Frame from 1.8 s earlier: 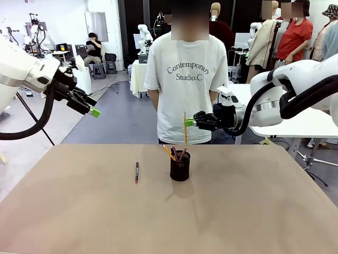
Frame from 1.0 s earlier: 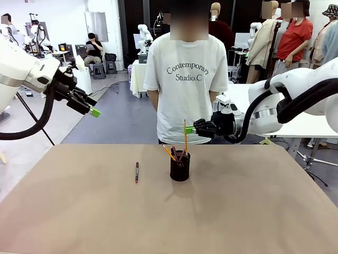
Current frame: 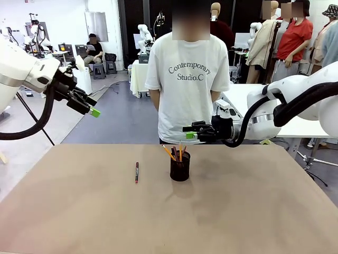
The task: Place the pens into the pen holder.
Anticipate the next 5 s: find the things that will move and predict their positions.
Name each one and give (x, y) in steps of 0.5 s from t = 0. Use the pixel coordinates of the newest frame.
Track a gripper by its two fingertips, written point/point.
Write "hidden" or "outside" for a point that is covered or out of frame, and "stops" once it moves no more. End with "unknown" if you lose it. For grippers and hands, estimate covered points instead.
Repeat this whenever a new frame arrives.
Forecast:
robot's left gripper: (98, 114)/(95, 103) (98, 114)/(95, 103) (98, 114)/(95, 103) (98, 114)/(95, 103) (98, 114)/(95, 103) (98, 114)/(95, 103) (98, 114)/(95, 103) (98, 114)/(95, 103) (98, 114)/(95, 103) (98, 114)/(95, 103) (119, 117)/(109, 112)
robot's right gripper: (183, 129)/(186, 134) (185, 125)/(190, 134) (185, 125)/(191, 134) (186, 125)/(192, 134) (203, 114)/(210, 121) (223, 100)/(223, 108) (238, 95)/(236, 102) (246, 104)/(246, 110) stops

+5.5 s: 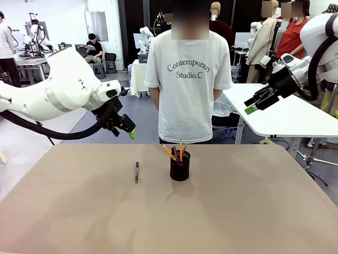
red and black marker pen: (137, 173) (137, 173) (137, 173) (137, 173) (137, 173) (137, 173) (137, 172) (136, 171) (135, 168) (144, 154) (149, 141)
robot's left gripper: (134, 137)/(118, 134) (134, 138)/(119, 136) (147, 146)/(129, 147) (146, 154)/(127, 154) (145, 163)/(126, 162) (144, 164)/(126, 163) (142, 166)/(126, 166) (137, 167)/(131, 167) (135, 167)/(133, 167) (147, 150)/(144, 151) (159, 124)/(157, 125)

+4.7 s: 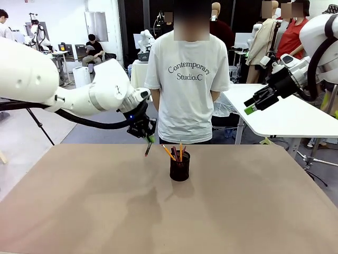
red and black marker pen: (149, 146) (149, 137) (149, 129) (150, 123) (155, 124) (169, 120) (182, 128) (186, 130) (185, 134) (184, 140) (184, 149)
robot's left gripper: (153, 141)/(150, 142) (166, 111)/(165, 112) (159, 114)/(159, 114) (157, 115)/(157, 115) (159, 115)/(159, 116) (172, 110)/(172, 110) (186, 121)/(185, 120) (187, 121)/(187, 120) (188, 124)/(188, 123) (186, 132)/(186, 131) (187, 139)/(187, 137)

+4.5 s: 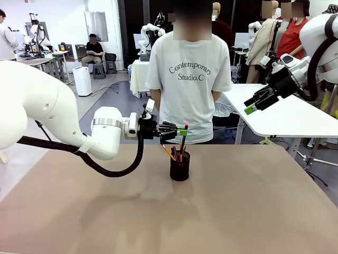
red and black marker pen: (184, 140) (184, 149) (183, 159) stops
robot's left gripper: (186, 132)/(186, 131) (187, 139)/(187, 137) (187, 142)/(187, 136) (184, 140)/(184, 130) (173, 140)/(174, 130) (159, 136)/(159, 125) (147, 140)/(145, 129) (126, 127)/(123, 118) (109, 109)/(106, 100) (107, 103)/(104, 94) (107, 103)/(104, 95)

